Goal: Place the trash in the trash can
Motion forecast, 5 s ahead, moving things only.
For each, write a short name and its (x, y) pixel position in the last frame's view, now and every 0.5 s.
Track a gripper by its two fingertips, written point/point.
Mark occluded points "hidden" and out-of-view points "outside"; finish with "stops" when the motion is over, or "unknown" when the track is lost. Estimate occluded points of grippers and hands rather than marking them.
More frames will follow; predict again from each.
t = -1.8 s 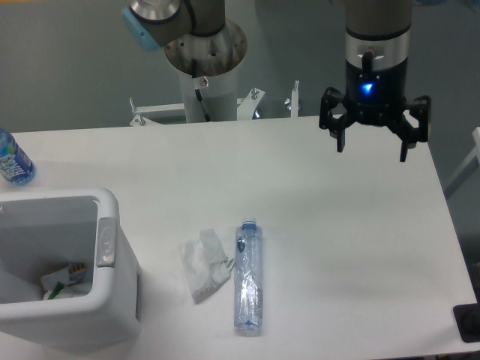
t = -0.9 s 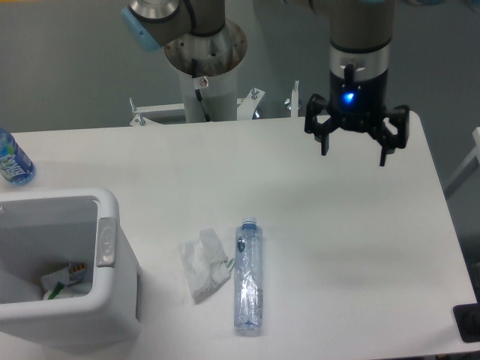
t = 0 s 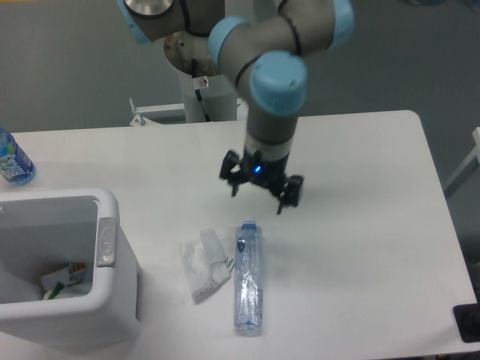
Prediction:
crumpled white plastic wrapper: (205, 265) (205, 265) (205, 265) (207, 266) (206, 264) (205, 261) (193, 260) (142, 270) (91, 280) (79, 283) (79, 284)
gripper: (277, 210)/(235, 194) (240, 236)/(199, 226) (224, 240)/(185, 231) (210, 239)/(210, 239) (211, 239)/(211, 239) (231, 230)/(231, 230) (215, 218)/(215, 218) (101, 199)/(101, 199) (79, 221)/(18, 196) (142, 235)/(77, 215) (255, 281)/(198, 276)

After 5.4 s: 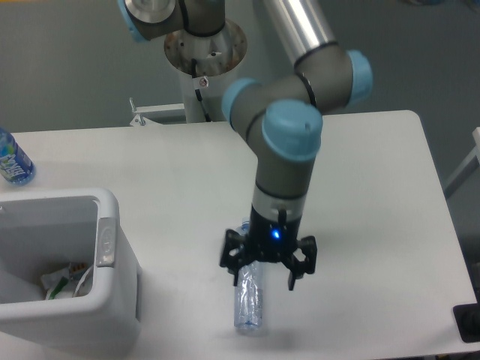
clear empty plastic bottle: (248, 277) (248, 277) (248, 277) (248, 277) (249, 277) (249, 276) (251, 275) (253, 273) (259, 276) (268, 277) (272, 276)
gripper: (288, 285)/(238, 280) (293, 305)/(249, 302) (273, 312)/(230, 307) (269, 315)/(227, 310) (267, 314)/(233, 310) (265, 315)/(236, 312) (265, 314)/(237, 311) (268, 312)/(240, 308) (276, 320)/(248, 317) (291, 316)/(260, 312) (299, 310)/(263, 307)

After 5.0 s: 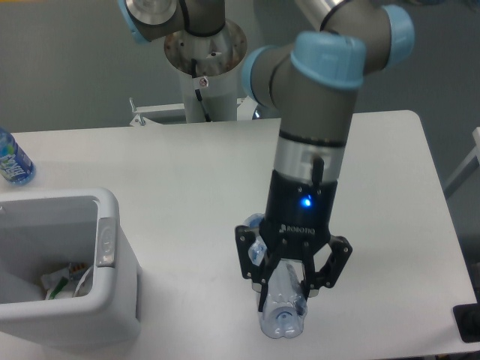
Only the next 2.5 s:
clear empty plastic bottle: (272, 276) (194, 266) (85, 254) (36, 257) (40, 268) (43, 279)
gripper: (299, 310)/(263, 307) (225, 308)/(180, 301) (83, 279)/(38, 265) outside (60, 291)/outside (269, 263)/(198, 267)

